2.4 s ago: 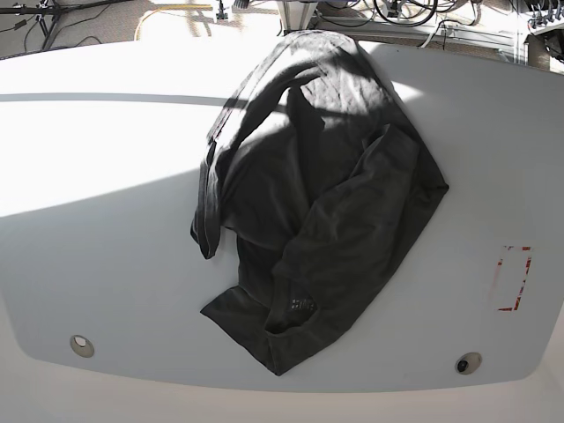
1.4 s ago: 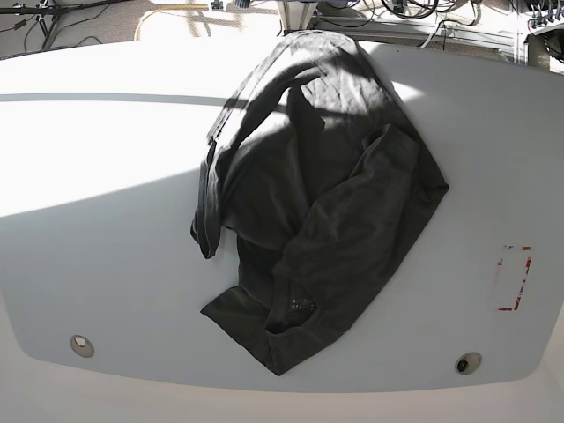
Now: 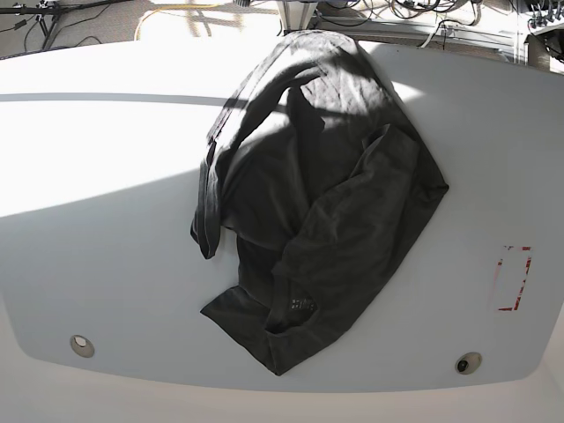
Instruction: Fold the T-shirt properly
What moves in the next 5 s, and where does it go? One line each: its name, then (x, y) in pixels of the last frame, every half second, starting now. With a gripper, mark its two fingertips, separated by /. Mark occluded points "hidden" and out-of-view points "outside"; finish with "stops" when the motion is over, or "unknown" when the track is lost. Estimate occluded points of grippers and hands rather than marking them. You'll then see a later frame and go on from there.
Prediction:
robot's left gripper: outside outside outside outside outside outside outside outside (432, 21)/(421, 18) (449, 33)/(438, 31) (452, 70)/(440, 68)
robot's right gripper: outside outside outside outside outside outside outside outside outside outside (183, 27)/(182, 27)

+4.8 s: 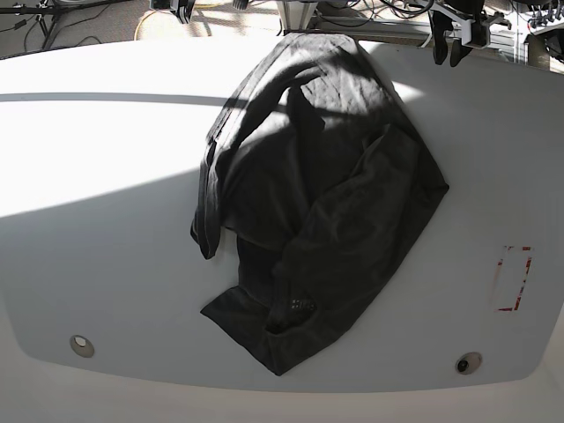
robot's left gripper: (453, 67)/(442, 66) (457, 82)/(445, 80) (471, 106)/(453, 103) (479, 123)/(458, 121) (482, 124)/(446, 120) (485, 130)/(448, 125) (484, 137)/(447, 133) stops
robot's right gripper: (184, 18)/(183, 18) (180, 51)/(179, 51) (186, 73)/(172, 73) (191, 134)/(165, 133) (200, 130)/(169, 128) (236, 164)/(201, 165) (265, 202)/(227, 209) (281, 190)/(247, 197) (278, 198)/(247, 203) (257, 228)/(224, 231) (250, 234)/(218, 238)

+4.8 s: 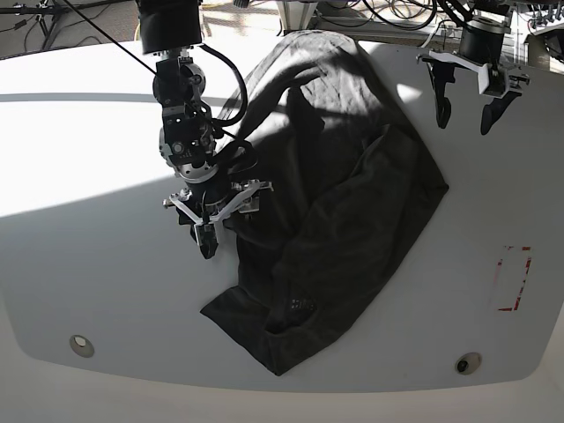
robot's left gripper: (484, 137)/(447, 131) (484, 137)/(447, 132) (483, 136)/(446, 131) (481, 133)/(444, 128) (481, 133)/(444, 127) (481, 135)/(444, 129) (470, 137)/(433, 131) (438, 129)/(401, 120) (442, 128)/(406, 120) (430, 145)/(393, 136) (399, 146)/(364, 136)
robot's right gripper: (250, 235)/(218, 238) (254, 230)/(222, 235) (241, 245)/(209, 248) (233, 242)/(203, 243) (218, 238)/(190, 239) (221, 233)/(212, 234) (219, 231)/(218, 231) (212, 227)/(210, 227) (197, 231)/(196, 231) (199, 260)/(198, 261) (216, 244)/(215, 244)

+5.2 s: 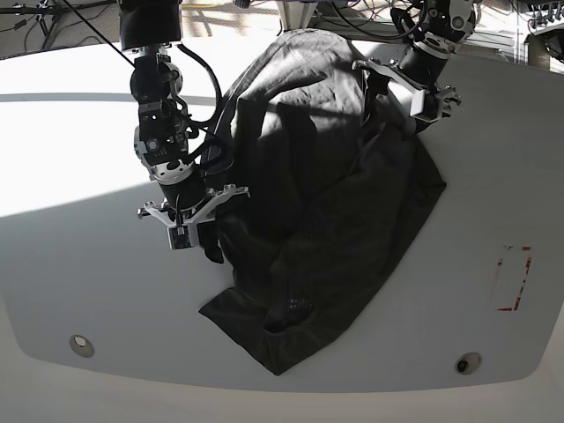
dark grey T-shirt: (314, 199) (314, 199) (314, 199) (314, 199) (314, 199) (314, 201) (315, 204) (315, 208) (319, 214) (329, 226) (338, 251)
robot's left gripper: (405, 144)/(371, 135) (426, 141)/(393, 135) (415, 146)/(382, 140) (414, 151)/(383, 146) (413, 156)/(382, 152) (410, 157)/(379, 153) (397, 157)/(387, 156) (394, 191)/(392, 191) (415, 212)/(413, 212) (439, 234)/(438, 234) (474, 287)/(472, 287)
robot's right gripper: (212, 248)/(211, 248) (211, 247)/(209, 247) (211, 247)/(210, 247) (212, 244)/(211, 245) (211, 244)/(210, 244) (212, 242)/(211, 242) (212, 241)/(210, 241) (211, 244)/(210, 244) (206, 248)/(205, 248) (203, 255)/(201, 256) (193, 286)/(191, 287)

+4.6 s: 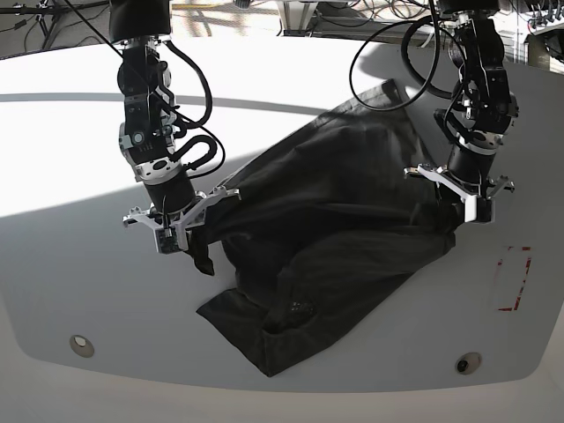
dark grey T-shirt: (331, 229) (339, 256) (330, 314) (329, 339) (328, 348) (328, 264) (317, 259) (302, 270) (298, 230) stops
robot's left gripper: (447, 240)/(446, 240) (481, 307)/(479, 307) (503, 358)/(501, 358) (527, 396)/(524, 397) (533, 403)/(530, 403) (485, 275)/(483, 275) (514, 301)/(513, 301) (483, 239)/(482, 239) (473, 207)/(471, 207) (473, 210)/(471, 209) (491, 232)/(459, 228)
robot's right gripper: (202, 260)/(201, 260) (186, 304)/(185, 305) (152, 370)/(150, 371) (128, 414)/(127, 415) (93, 421)/(92, 421) (132, 281)/(131, 281) (125, 331)/(124, 332) (137, 227)/(136, 227) (130, 229)/(129, 229) (131, 223)/(130, 223) (131, 223)/(129, 224)

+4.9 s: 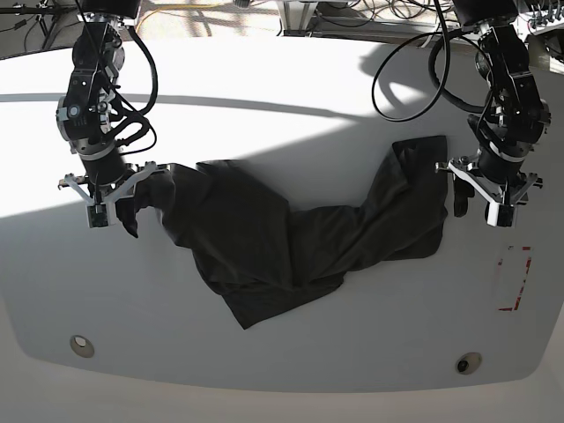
dark grey T-shirt: (298, 230) (298, 230) (298, 230) (297, 230) (295, 230) (284, 245) (259, 283) (248, 313) (245, 308) (238, 247) (258, 190)
robot's left gripper: (484, 226)/(465, 224) (489, 242)/(458, 241) (469, 242)/(442, 247) (444, 245)/(419, 251) (393, 240)/(389, 239) (377, 270)/(374, 269) (393, 362)/(390, 361) (444, 401)/(440, 401) (444, 387)/(440, 387) (423, 306)/(420, 305) (434, 233)/(431, 232)
robot's right gripper: (131, 224)/(129, 224) (131, 224)/(129, 224) (132, 224)/(131, 224) (133, 224)/(131, 224) (132, 224)/(130, 224) (116, 245)/(115, 245) (84, 303)/(82, 303) (27, 376)/(26, 376) outside (4, 285)/(3, 285) (37, 198)/(36, 197)

